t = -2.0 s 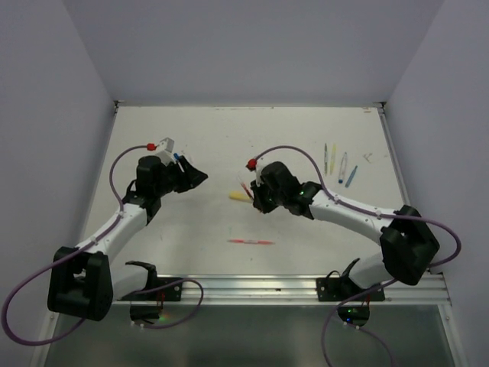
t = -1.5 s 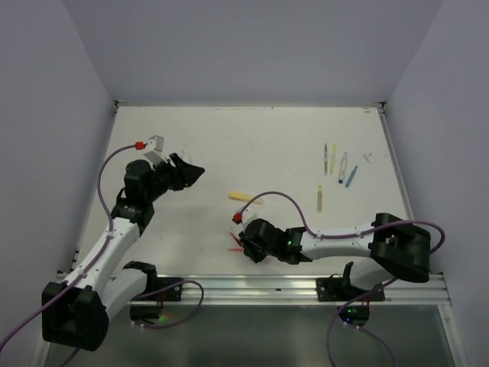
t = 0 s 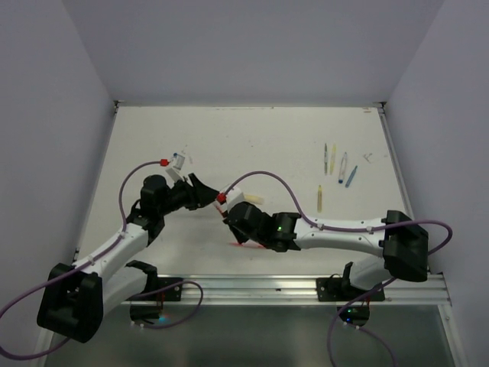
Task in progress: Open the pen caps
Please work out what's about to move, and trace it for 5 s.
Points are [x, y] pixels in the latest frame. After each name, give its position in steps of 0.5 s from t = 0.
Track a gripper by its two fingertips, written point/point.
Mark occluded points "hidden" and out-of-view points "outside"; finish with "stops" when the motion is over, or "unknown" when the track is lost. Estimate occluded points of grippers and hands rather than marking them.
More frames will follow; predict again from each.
red pen: [225, 216] [223, 213] [221, 210] [221, 209] [219, 207] hidden [308, 180] [317, 187] [325, 196] stops
robot's left gripper: [214, 195]/[222, 193] [216, 194]/[220, 193] [217, 194]/[221, 193] [220, 193]/[220, 193] [219, 192]/[220, 192] [211, 176]/[211, 176] [195, 164]/[196, 163] [177, 181]/[178, 181] [178, 190]/[179, 189] [184, 190]/[185, 189] [183, 183]/[184, 182]
robot's right gripper: [232, 227]/[232, 226] [230, 224]/[231, 224] [227, 221]/[228, 220] [225, 221]/[228, 218] [220, 213]/[221, 213] [227, 215]/[228, 214] [272, 193]/[273, 193] [322, 190]/[324, 190] [324, 196]/[325, 196] stops

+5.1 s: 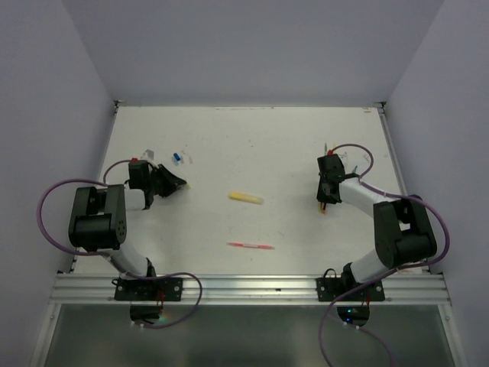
thick yellow highlighter: [247, 198] [247, 198] [247, 198] [247, 198] [247, 198] [246, 198] [245, 199] [243, 199] [240, 201] [246, 207] [238, 208]
slim yellow pen: [320, 199] [320, 199] [318, 198] [316, 197] [310, 197] stops
slim pale yellow cap: [188, 185] [193, 184] [205, 185] [214, 187] [224, 188] stops
robot's left gripper: [183, 183]/[184, 181] [182, 182]/[185, 179] [181, 184]/[185, 181] [176, 181]/[181, 177] [177, 184]/[183, 180] [179, 189]/[185, 186] [179, 190]/[186, 187] [180, 190]/[186, 187] [180, 192]/[187, 188] [185, 198]/[191, 194] [200, 198]/[206, 195]
robot's right gripper: [324, 199]/[326, 200] [323, 199]/[326, 200] [321, 199]/[328, 200] [319, 195]/[333, 197] [311, 190]/[332, 191] [256, 190]/[279, 181] [242, 202]/[257, 191] [239, 204]/[247, 196] [235, 203]/[239, 199] [242, 210]/[246, 206] [233, 211]/[237, 207]

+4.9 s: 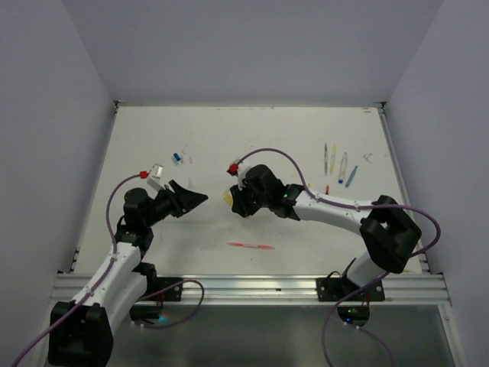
thick yellow highlighter: [238, 206] [232, 219] [224, 216] [219, 216] [216, 218] [214, 218] [214, 217] [215, 216] [215, 215] [224, 212] [265, 199]
wide yellow highlighter cap: [228, 199] [222, 211] [215, 208] [209, 209] [206, 209] [206, 209] [206, 208] [207, 206] [207, 205] [207, 201] [190, 184]
robot's left gripper: [200, 199]/[206, 195] [206, 198]/[212, 195] [208, 200]/[215, 197] [210, 201]/[214, 198] [211, 200]/[212, 199] [209, 200]/[211, 199] [209, 197]/[211, 196] [208, 198]/[212, 195] [209, 197]/[211, 196] [206, 191]/[208, 189] [187, 169]/[190, 167]
robot's right gripper: [233, 209]/[237, 205] [227, 221]/[231, 217] [217, 216]/[222, 212] [211, 217]/[215, 213] [208, 218]/[212, 214] [208, 222]/[214, 216] [212, 226]/[217, 222] [213, 224]/[218, 219] [212, 224]/[217, 219] [217, 224]/[222, 220] [250, 224]/[256, 221]

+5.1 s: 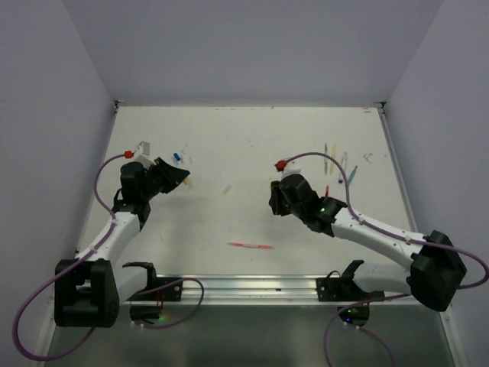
thick yellow highlighter: [277, 195] hidden hidden hidden [333, 197] stops
wide yellow highlighter cap: [186, 180] [177, 190] [178, 192] [177, 190] [185, 186] [189, 184] stops
clear cap of the pink pen: [231, 244] [231, 244] [231, 244] [231, 244] [231, 244] [231, 244] [231, 244] [231, 244] [231, 244] [231, 242] [228, 233]
robot's left gripper: [185, 173]/[187, 172] [174, 186]/[177, 184] [178, 188]/[181, 186] [176, 186]/[178, 184] [175, 186]/[180, 181] [173, 182]/[178, 177] [172, 187]/[179, 183] [187, 197]/[193, 193] [190, 201]/[196, 198] stops
robot's right gripper: [269, 203]/[276, 201] [336, 192]/[343, 194] [332, 202]/[338, 204] [327, 200]/[333, 202] [324, 198]/[334, 203] [326, 196]/[337, 201] [283, 198]/[295, 197] [260, 230]/[276, 219] [262, 242]/[277, 229] [257, 250]/[265, 240] [245, 246]/[246, 245]

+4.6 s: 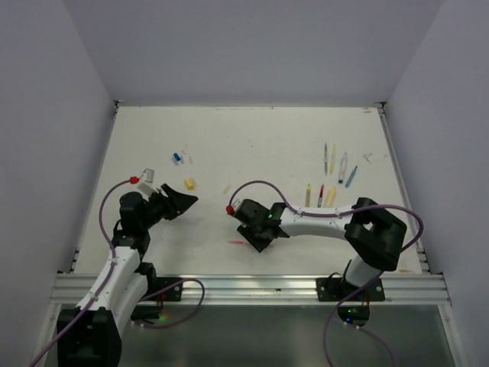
slim pink pen: [251, 244] [244, 242] [244, 236] [242, 227] [236, 228] [235, 228] [233, 229] [227, 227] [221, 211] [215, 201] [214, 201]
clear cap of the pink pen: [231, 242] [227, 230] [230, 220] [230, 211] [224, 212] [224, 212] [223, 211] [218, 208] [210, 192] [204, 182] [202, 180]
robot's left gripper: [189, 200]/[196, 197] [190, 202]/[196, 199] [197, 207]/[202, 204] [210, 209]/[216, 206] [216, 209]/[222, 206] [222, 212]/[228, 210] [227, 208]/[227, 208] [223, 207]/[223, 207] [212, 186]/[212, 186] [205, 174]/[205, 174] [207, 182]/[208, 182]
robot's right gripper: [256, 248]/[261, 242] [243, 246]/[243, 245] [246, 236]/[246, 235] [246, 233]/[246, 233] [240, 236]/[241, 235] [239, 236]/[239, 235] [237, 237]/[238, 236] [230, 232]/[230, 232] [235, 238]/[236, 238] [244, 240]/[244, 240] [227, 228]/[235, 219]

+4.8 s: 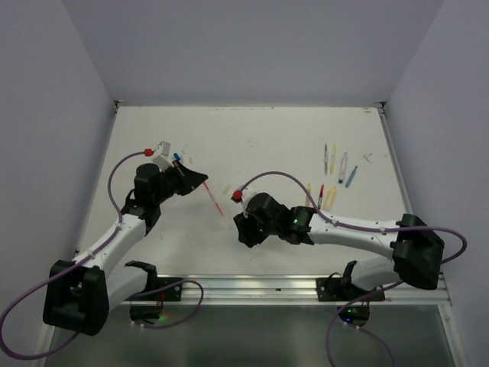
slim pink pen: [213, 198] [216, 207] [220, 211] [226, 220] [242, 228] [276, 206] [326, 196] [341, 197] stops
clear cap of the pink pen: [202, 180] hidden hidden hidden hidden hidden [177, 196] [180, 196] [181, 193] [184, 190] [186, 190]
robot's left gripper: [206, 176]/[206, 176] [210, 188]/[210, 188] [210, 190]/[210, 190] [216, 191]/[216, 191] [202, 165]/[202, 165] [188, 173]/[188, 173] [175, 188]/[175, 188] [178, 192]/[178, 192] [178, 190]/[181, 188] [176, 189]/[182, 185] [173, 182]/[180, 177]
robot's right gripper: [239, 239]/[247, 232] [212, 221]/[220, 212] [216, 216]/[217, 214] [220, 220]/[221, 219] [237, 252]/[238, 251] [271, 208]/[273, 207] [339, 185]/[341, 186] [338, 203]/[340, 204] [337, 201]/[339, 202] [333, 199]/[340, 202] [336, 196]/[343, 199]

